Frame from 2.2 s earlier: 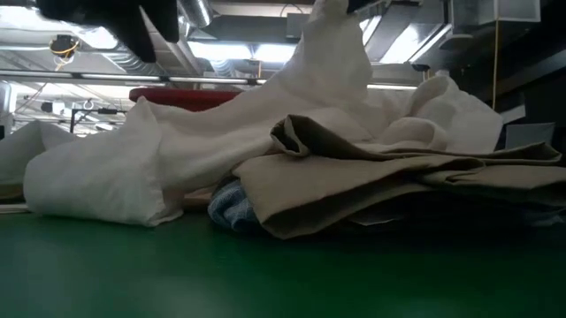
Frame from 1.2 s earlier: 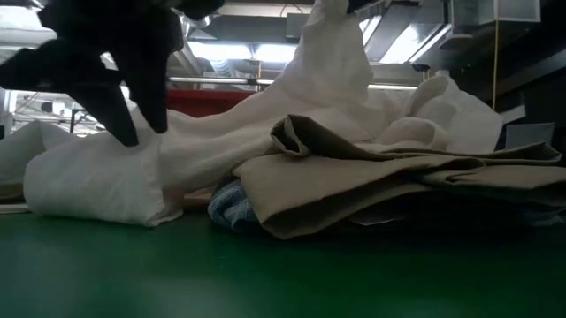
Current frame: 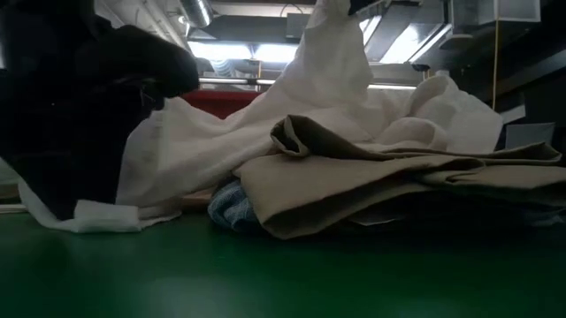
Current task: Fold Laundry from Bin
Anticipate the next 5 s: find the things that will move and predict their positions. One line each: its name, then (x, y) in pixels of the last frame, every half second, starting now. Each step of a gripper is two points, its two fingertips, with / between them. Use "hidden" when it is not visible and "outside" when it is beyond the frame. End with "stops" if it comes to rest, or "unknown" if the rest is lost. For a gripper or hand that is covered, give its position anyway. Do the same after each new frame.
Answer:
white linen shirt: (276, 134) (260, 121) (243, 108) (248, 97) (239, 93) (259, 92) (259, 96) (254, 104) (258, 114) (268, 141) (284, 197)
folded khaki trousers: (394, 177) (394, 177) (394, 177) (394, 177) (394, 177) (394, 178) (395, 179) (400, 182) (409, 184) (414, 185) hidden
robot's left gripper: (75, 223)/(102, 218) outside outside (5, 27)/(5, 27) outside outside stops
robot's right gripper: (349, 6)/(349, 6) outside outside outside outside outside outside stops

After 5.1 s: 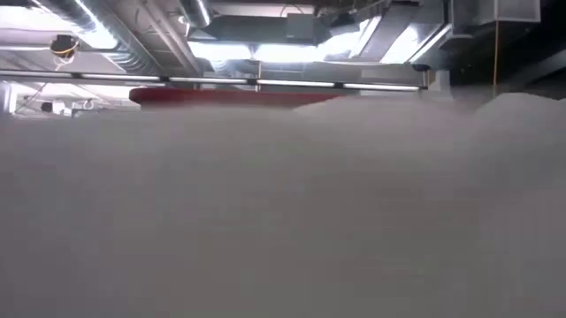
white linen shirt: (287, 208) (305, 216) (305, 216) (305, 216) (305, 216) (305, 216) (301, 210) (301, 213) (299, 219) stops
robot's right gripper: outside outside (531, 50)/(520, 60) (508, 114)/(498, 122) (513, 125)/(503, 132) (511, 134)/(509, 135) outside outside outside (564, 62)/(550, 71) (443, 3)/(436, 25)

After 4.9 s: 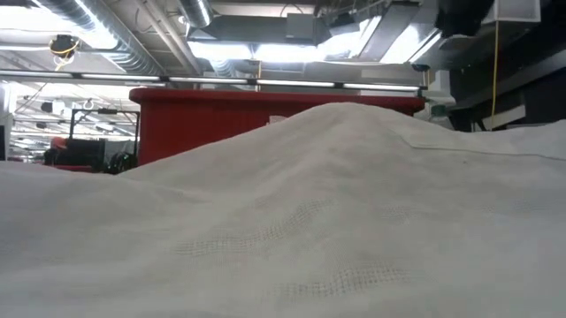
robot's right gripper: (453, 5)/(446, 27) (434, 49)/(428, 66) (443, 63)/(435, 80) (445, 64)/(437, 81) (454, 58)/(444, 78) (486, 36)/(471, 63) outside outside outside outside outside

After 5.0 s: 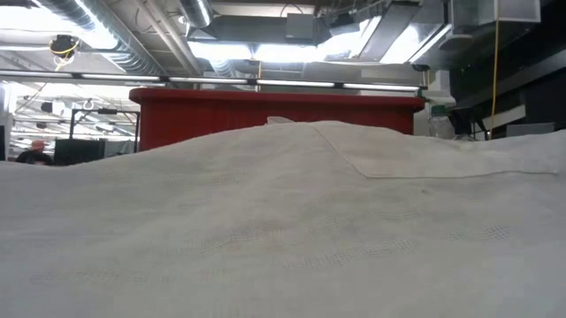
white linen shirt: (292, 224) (292, 224) (292, 224) (292, 224) (292, 224) (292, 224) (292, 224) (291, 224) (288, 223) (288, 222) (286, 214)

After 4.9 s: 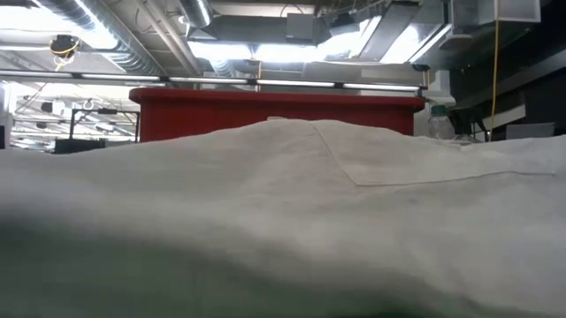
white linen shirt: (288, 219) (275, 194) (262, 169) (253, 149) (256, 152) (259, 154) stops
robot's left gripper: outside outside outside outside outside outside outside (48, 138)/(49, 139) (102, 134)/(106, 131) (119, 127)/(125, 124) (119, 127)/(125, 124)
robot's right gripper: outside outside (483, 71)/(483, 71) (476, 109)/(476, 109) (437, 107)/(437, 107) (415, 101)/(415, 101) (413, 102)/(409, 97) (430, 92)/(422, 85) (495, 88)/(481, 88) (484, 107)/(468, 100) (463, 106)/(444, 98)

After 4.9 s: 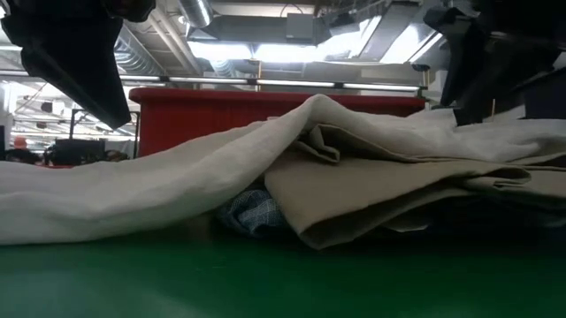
white linen shirt: (261, 156) (261, 156) (261, 156) (261, 156) (262, 155) (270, 147) (272, 144) (274, 141) stops
robot's left gripper: (119, 127)/(125, 124) (124, 126)/(129, 122) (124, 126)/(130, 122) (125, 125)/(131, 121) (125, 125)/(131, 121) (126, 125)/(131, 121) (127, 124)/(133, 120) (224, 82)/(233, 73) (301, 47)/(309, 29) (332, 34)/(338, 14) (350, 48)/(359, 39)
robot's right gripper: (463, 106)/(446, 98) (469, 106)/(448, 99) (463, 120)/(441, 112) (445, 125)/(426, 116) (428, 106)/(426, 106) (392, 41)/(392, 41) (374, 40)/(373, 40) (377, 46)/(377, 46) (367, 2)/(367, 3) (364, 10)/(364, 10) (363, 12)/(363, 12)

